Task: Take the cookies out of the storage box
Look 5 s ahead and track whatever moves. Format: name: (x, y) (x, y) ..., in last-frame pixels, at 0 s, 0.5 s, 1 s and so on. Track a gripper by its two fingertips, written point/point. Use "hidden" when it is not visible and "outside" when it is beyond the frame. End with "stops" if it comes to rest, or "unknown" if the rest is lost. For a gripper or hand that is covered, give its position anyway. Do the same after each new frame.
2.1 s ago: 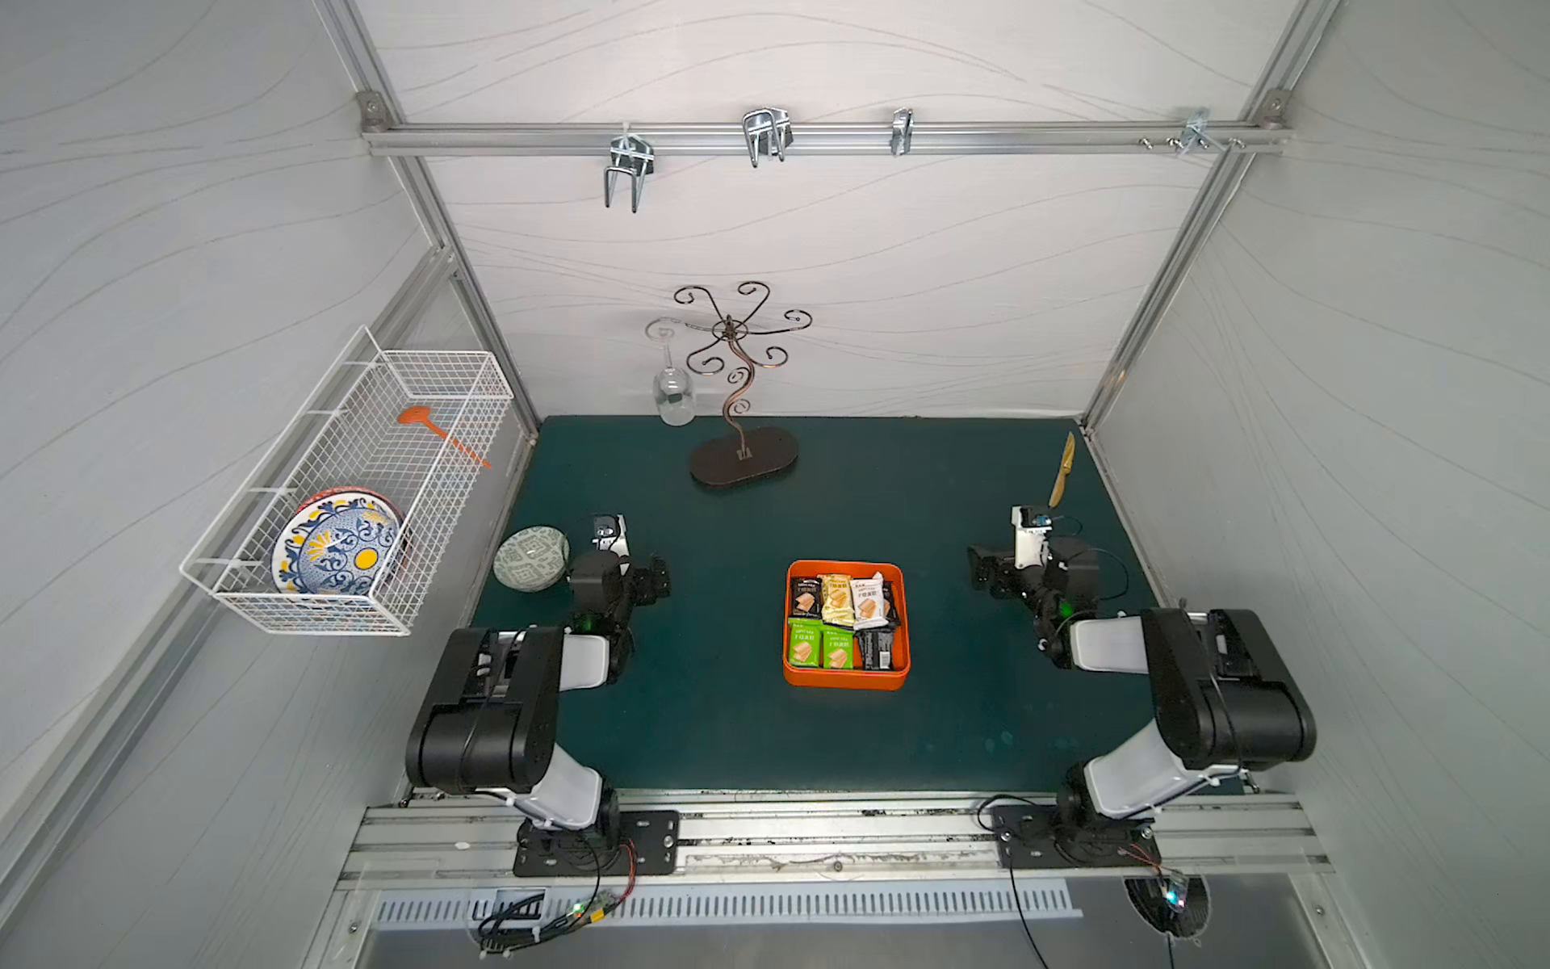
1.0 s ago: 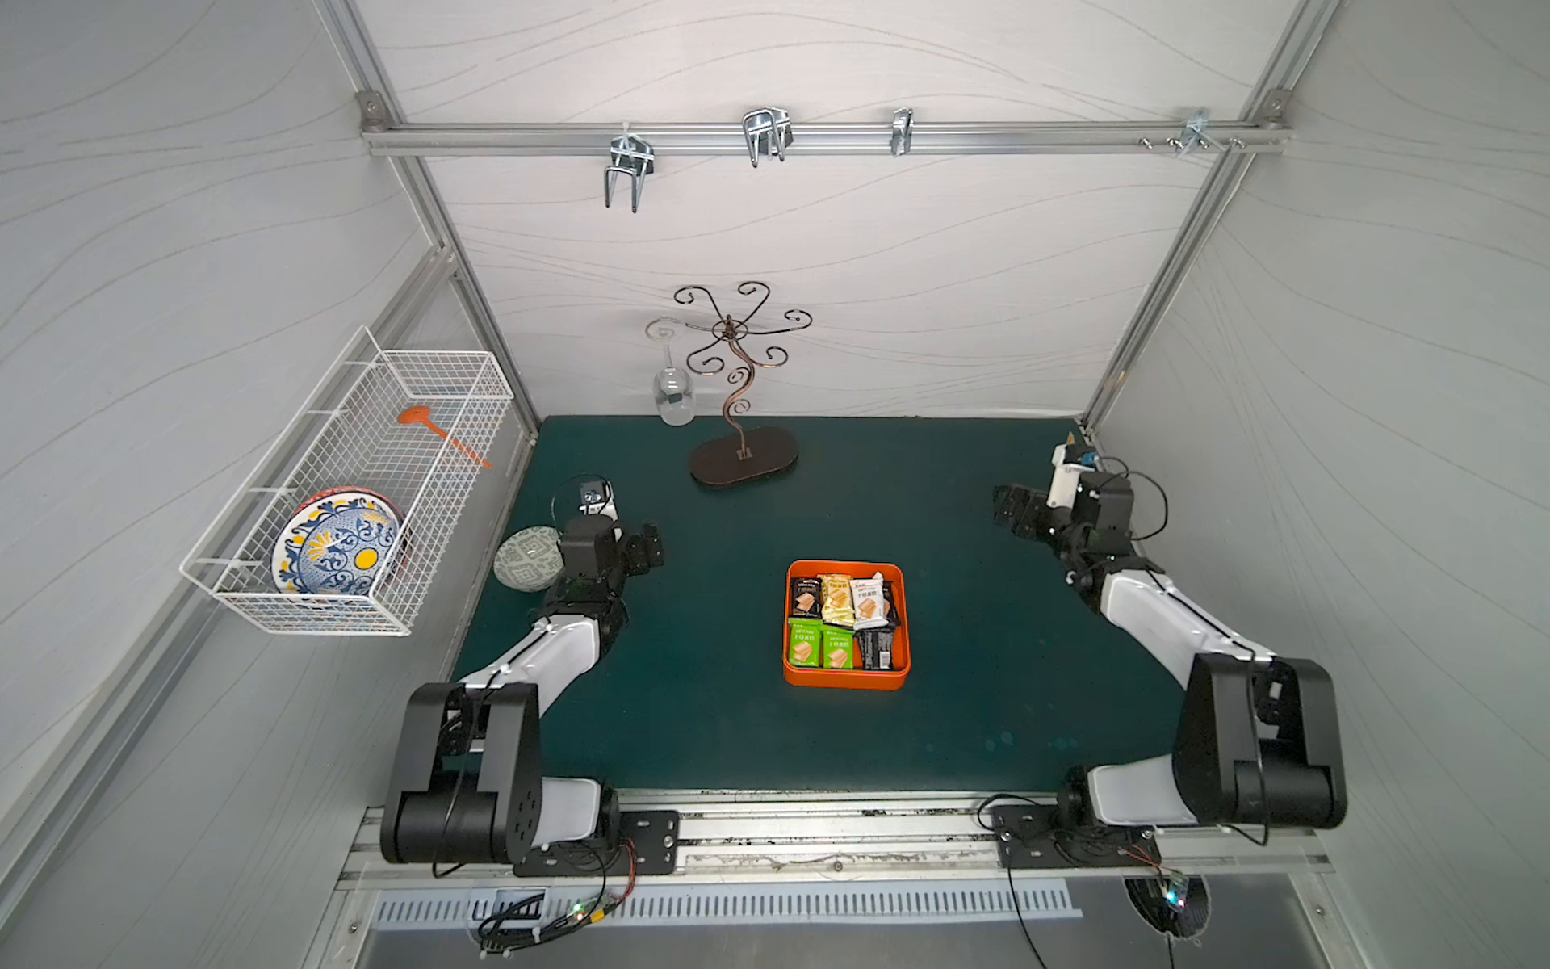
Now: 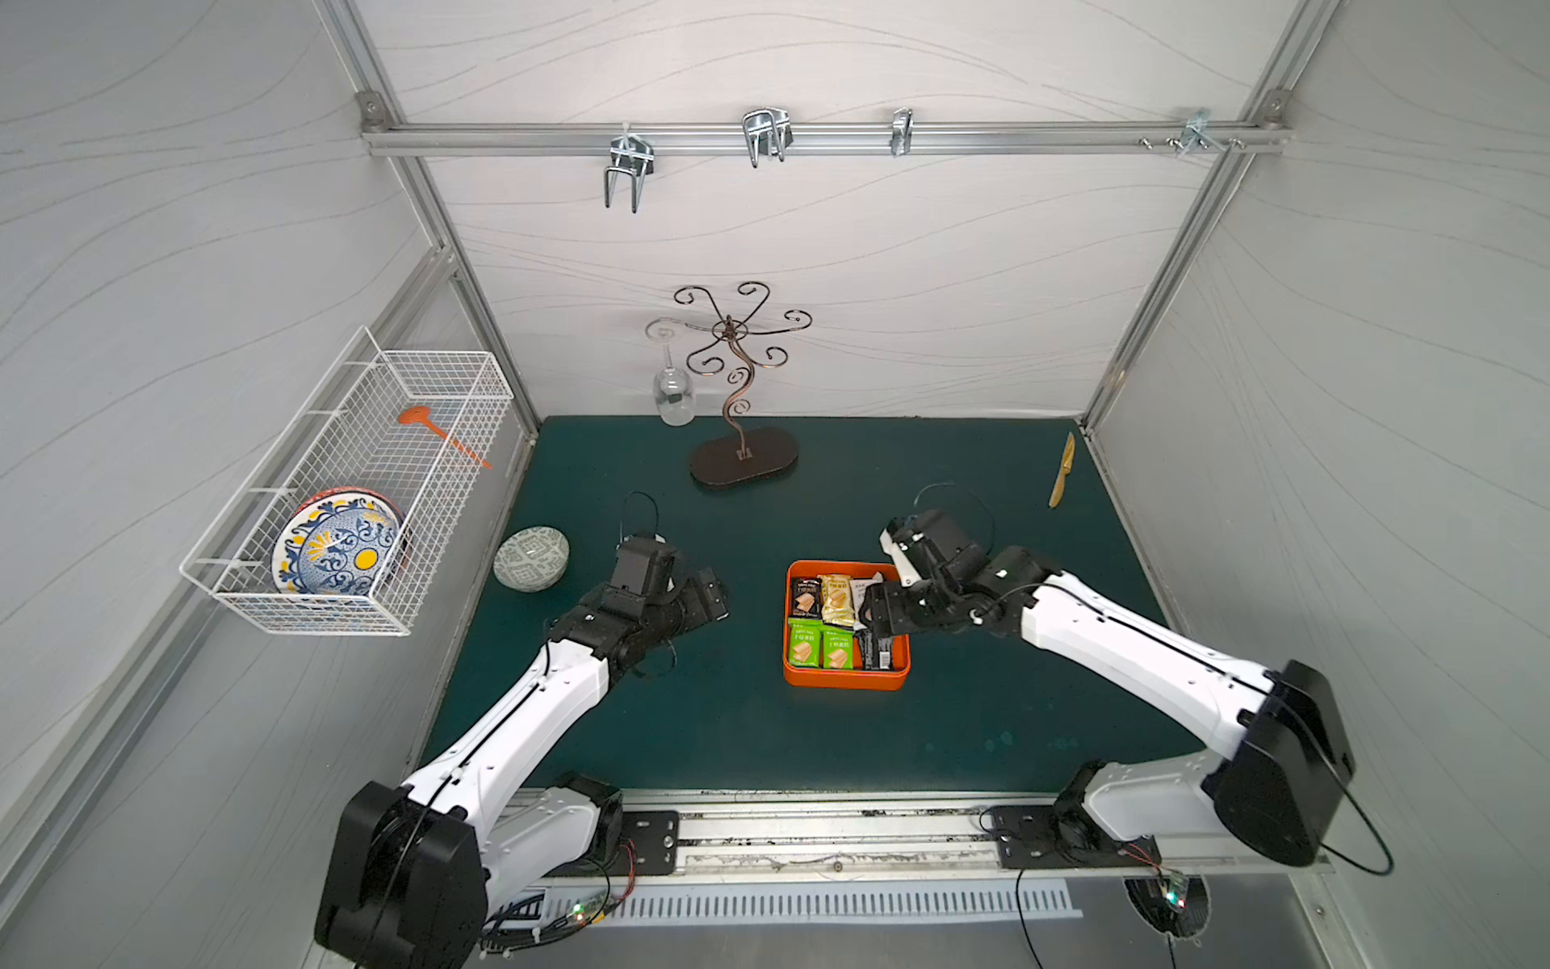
white cookie packet: (869, 601) (869, 601) (869, 602) (869, 603) (871, 600) (880, 585) (903, 555) (926, 534) (908, 521) (906, 523) hidden
right gripper: (869, 596)/(869, 632) (858, 598)/(862, 629) (858, 592)/(861, 618) (857, 598)/(860, 614) (863, 594)/(866, 606) (878, 579)/(881, 589) (908, 549)/(910, 559) (931, 525)/(933, 534) (915, 509)/(919, 523) (911, 506)/(918, 535) (887, 531)/(895, 558)

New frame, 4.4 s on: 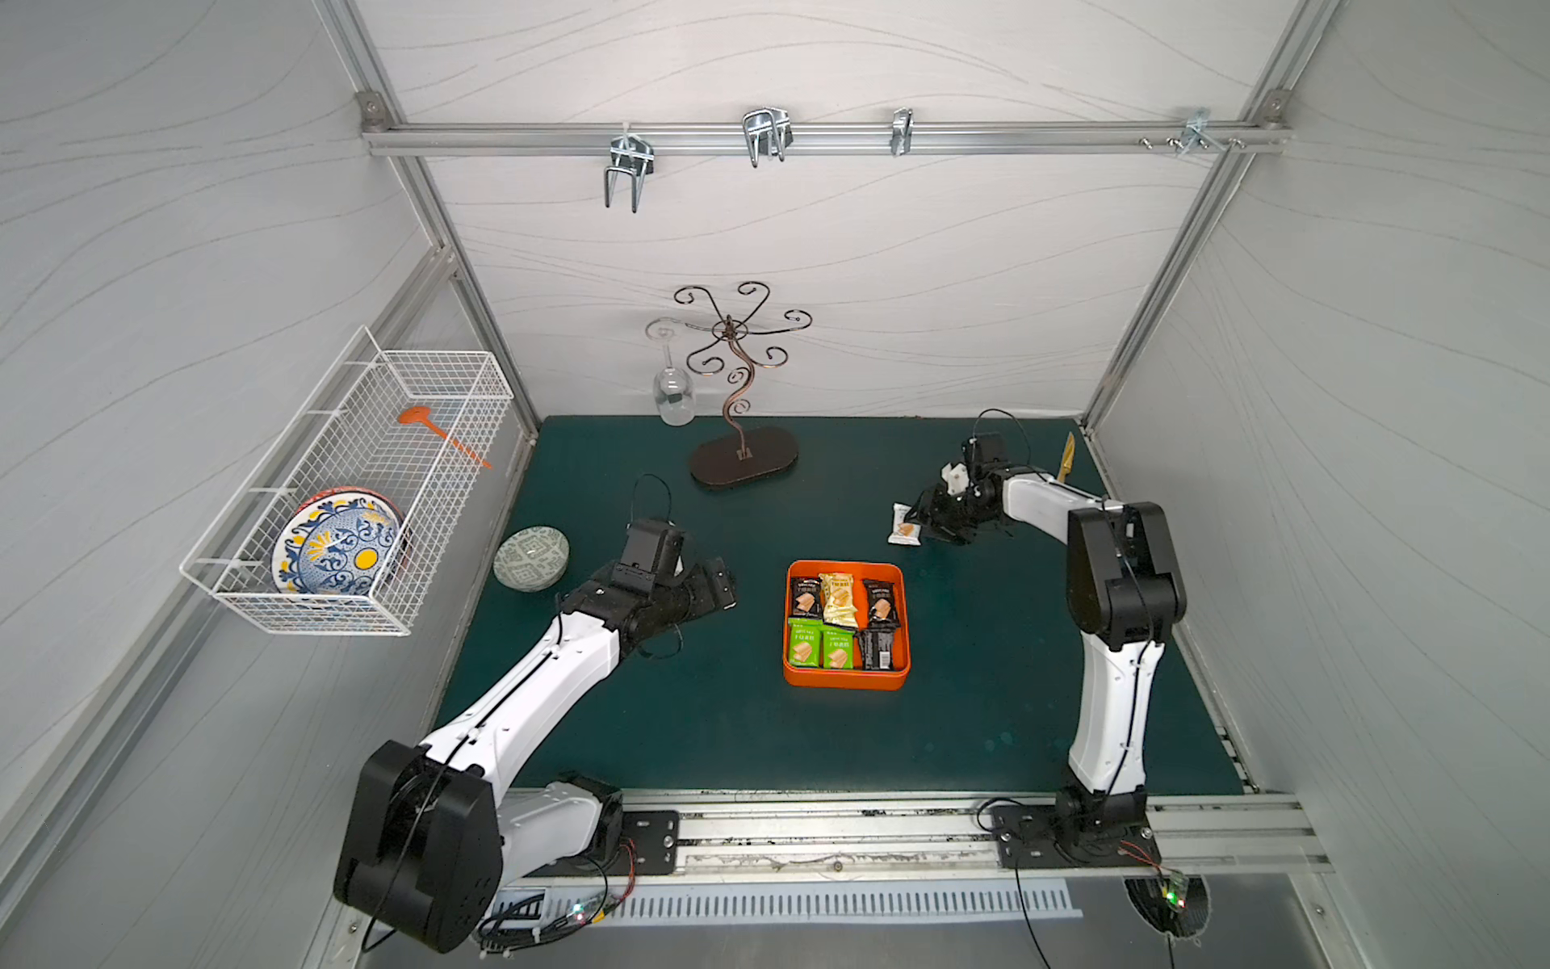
right gripper: (915, 501)/(923, 531) (892, 526)/(899, 553) (869, 552)/(876, 576) (845, 577)/(852, 598) (838, 584)/(845, 608) (831, 586)/(840, 606) (833, 587)/(840, 602) (836, 589)/(840, 598) (843, 577)/(850, 589) (850, 579)/(857, 596) (838, 589)/(848, 606)

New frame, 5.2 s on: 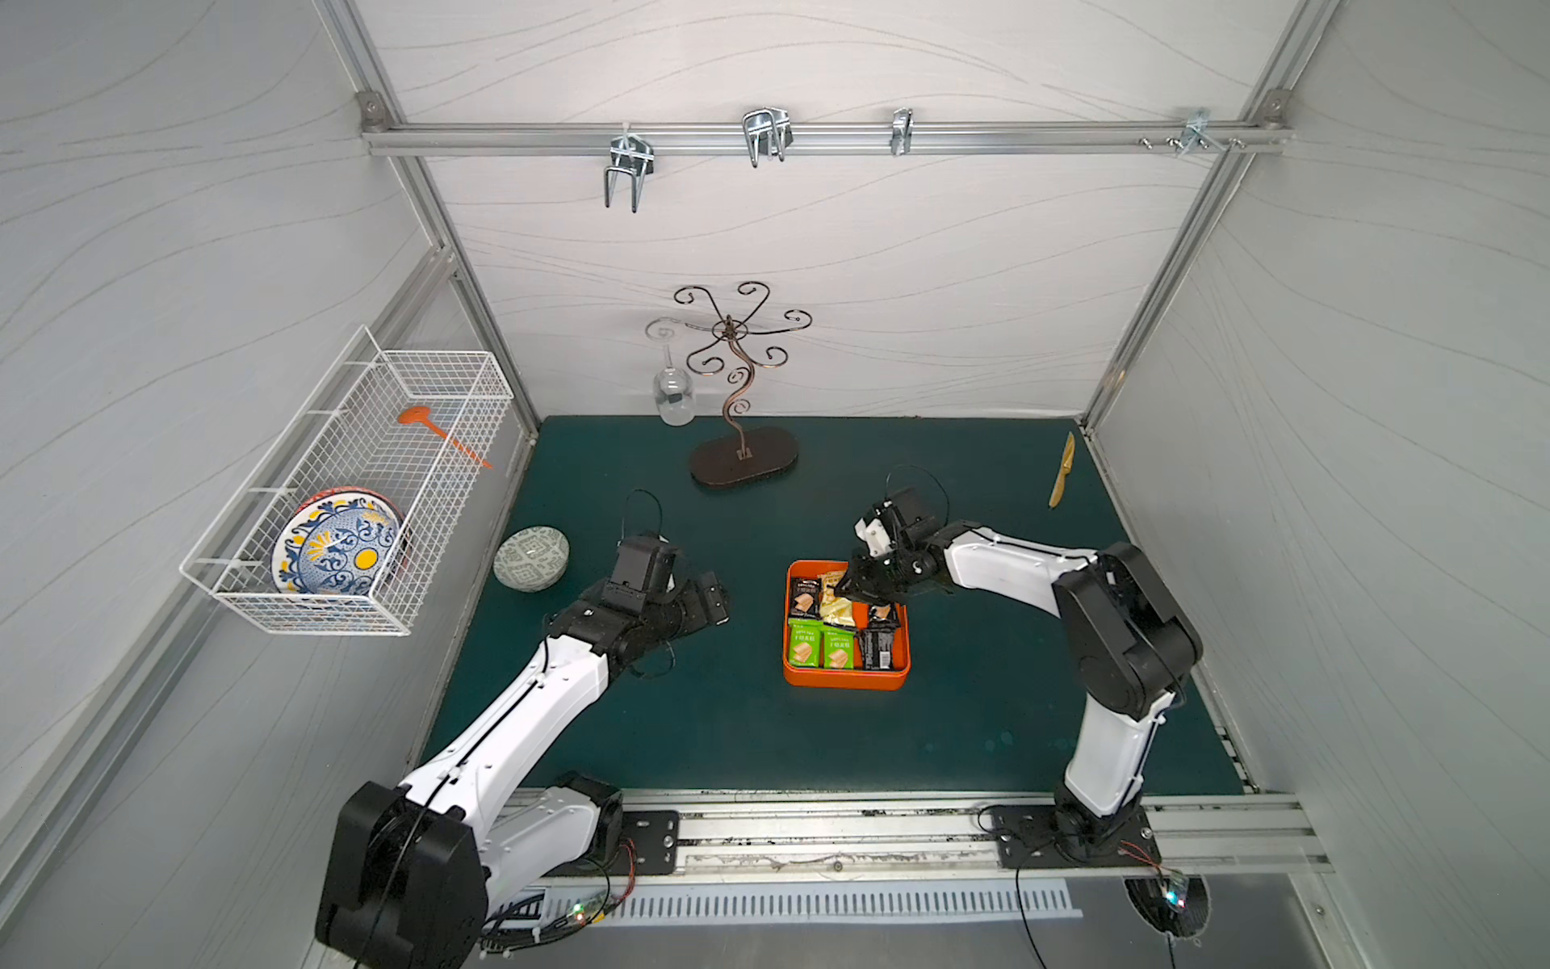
yellow cookie packet: (836, 596) (837, 591) (850, 582) (898, 558) (948, 539) (944, 532) (940, 531) hidden hidden hidden (940, 531)
right gripper: (838, 589)/(843, 596) (844, 586)/(847, 593) (859, 578)/(862, 585) (909, 556)/(911, 563) (960, 537)/(962, 544) (956, 530)/(958, 537) (960, 518)/(962, 541) (928, 540)/(931, 567) (885, 570)/(894, 595) (853, 594)/(877, 607) (845, 610)/(872, 610)

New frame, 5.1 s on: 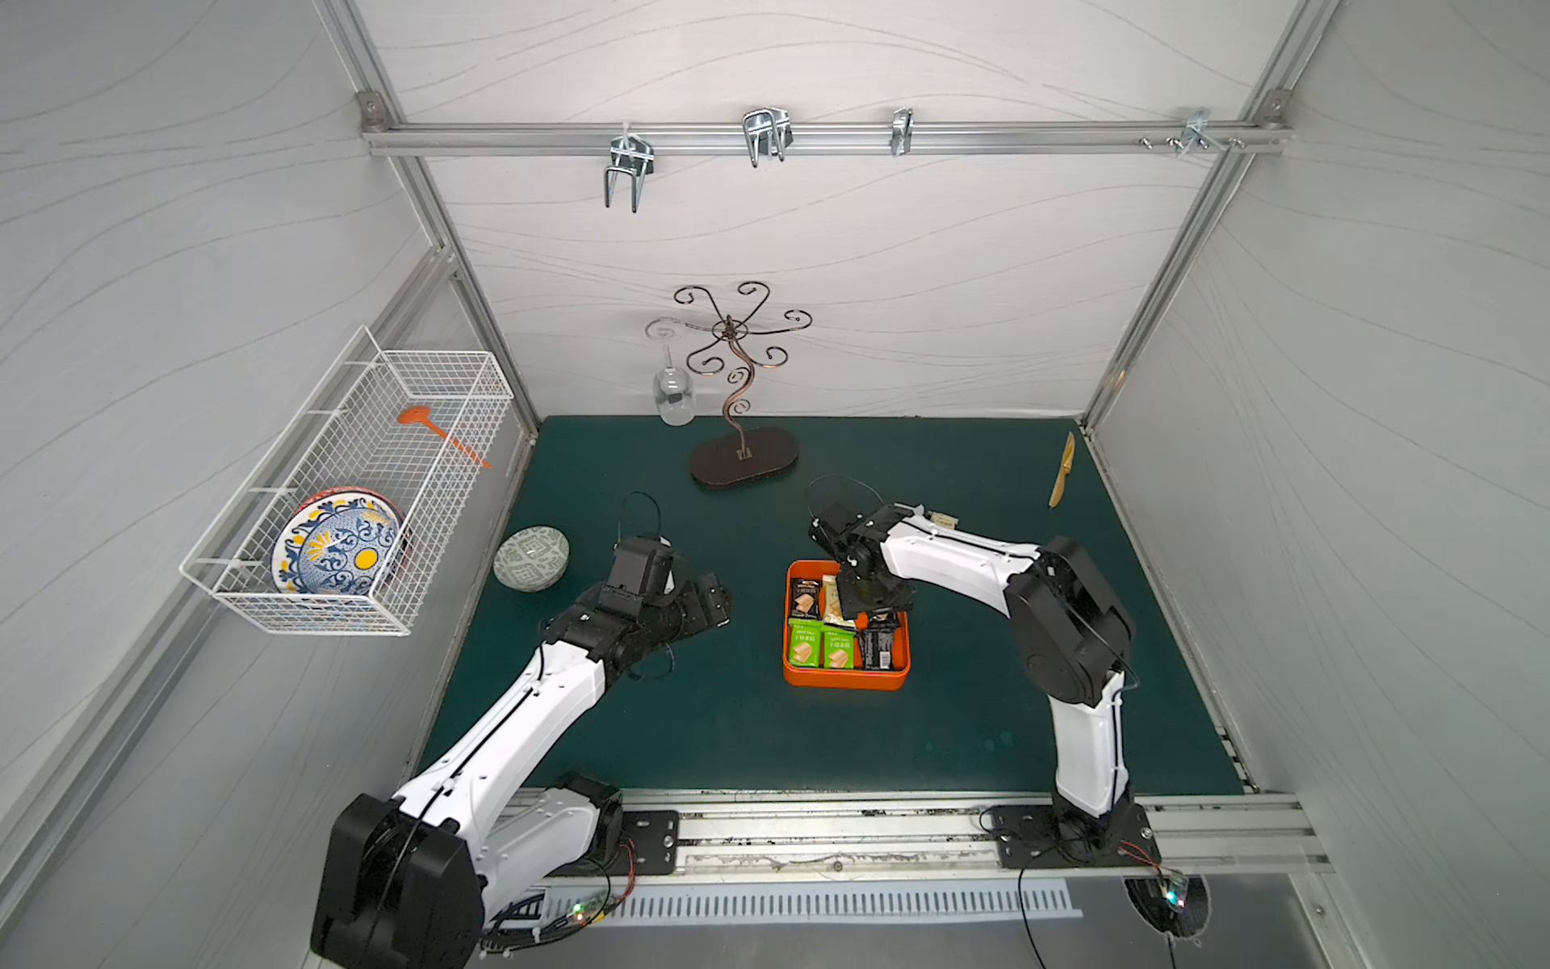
black cookie packet: (881, 603) (878, 603) (876, 603) (876, 603) (879, 603) (879, 603) (890, 585) (920, 555) (992, 537) stops
right gripper: (845, 610)/(872, 610) (848, 607)/(875, 607) (852, 603)/(878, 604) (859, 598)/(879, 600) (866, 598)/(879, 598) (868, 598)/(879, 598) (882, 580)/(892, 581) (915, 549)/(925, 552) (987, 529)/(997, 533) (979, 527)/(989, 531) (972, 526)/(990, 534)

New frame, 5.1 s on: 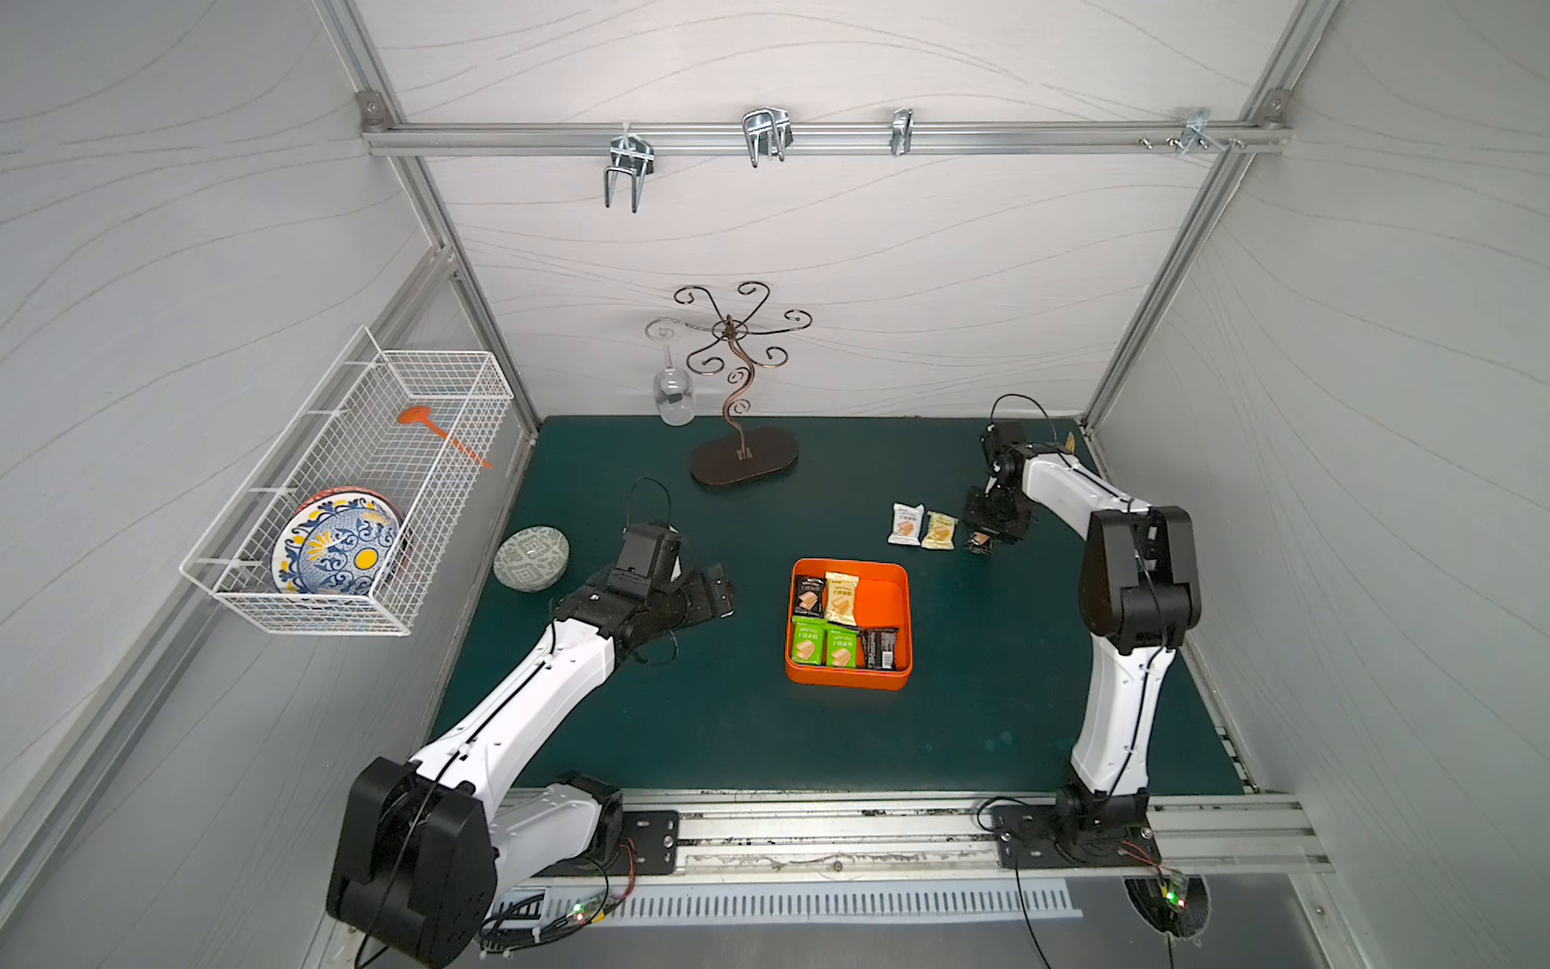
pale yellow cookie packet: (840, 598) (840, 598) (840, 598) (840, 598) (840, 598) (840, 598) (844, 598) (848, 598) (852, 586) (918, 577) (964, 564)
right gripper: (971, 526)/(991, 535) (923, 553)/(945, 561) (878, 577)/(903, 584) (848, 590)/(874, 596) (831, 599)/(855, 603) (831, 601)/(848, 603) (836, 598)/(849, 600) (840, 596)/(850, 596) (845, 581)/(855, 584) (911, 572)/(920, 574) (959, 556)/(969, 560)

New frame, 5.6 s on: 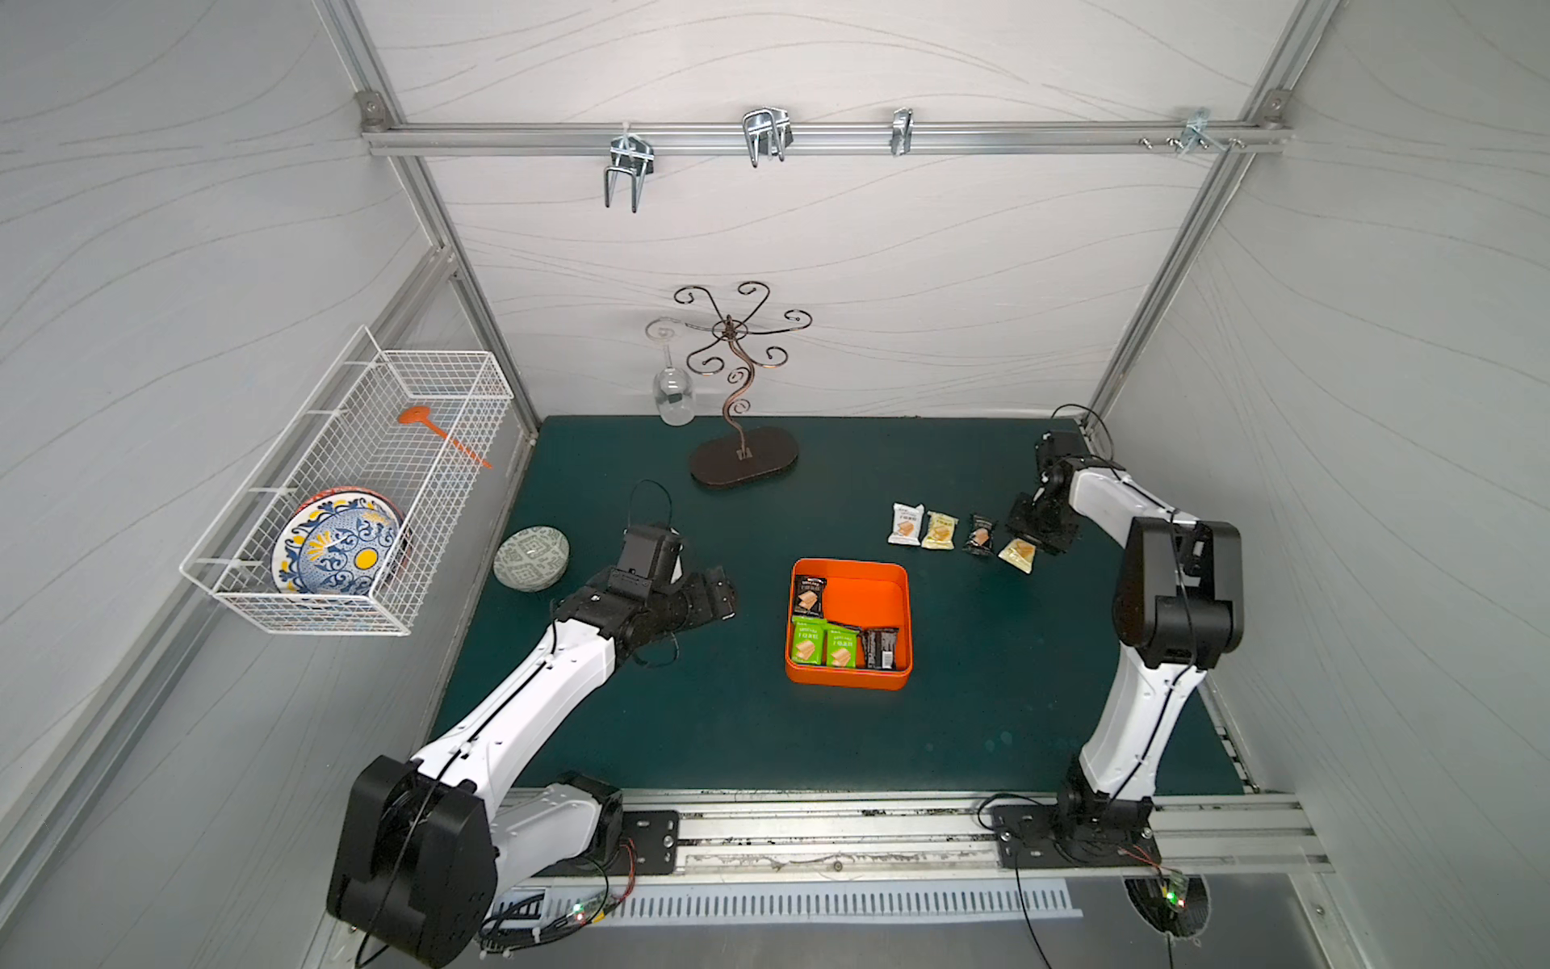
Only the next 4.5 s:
right gripper: (1017, 538)/(1027, 543) (1013, 530)/(1031, 542) (1008, 522)/(1036, 540) (941, 545)/(954, 573) (879, 598)/(886, 632) (855, 629)/(865, 662) (846, 635)/(856, 666) (849, 639)/(859, 661) (852, 642)/(865, 654) (852, 630)/(865, 640)

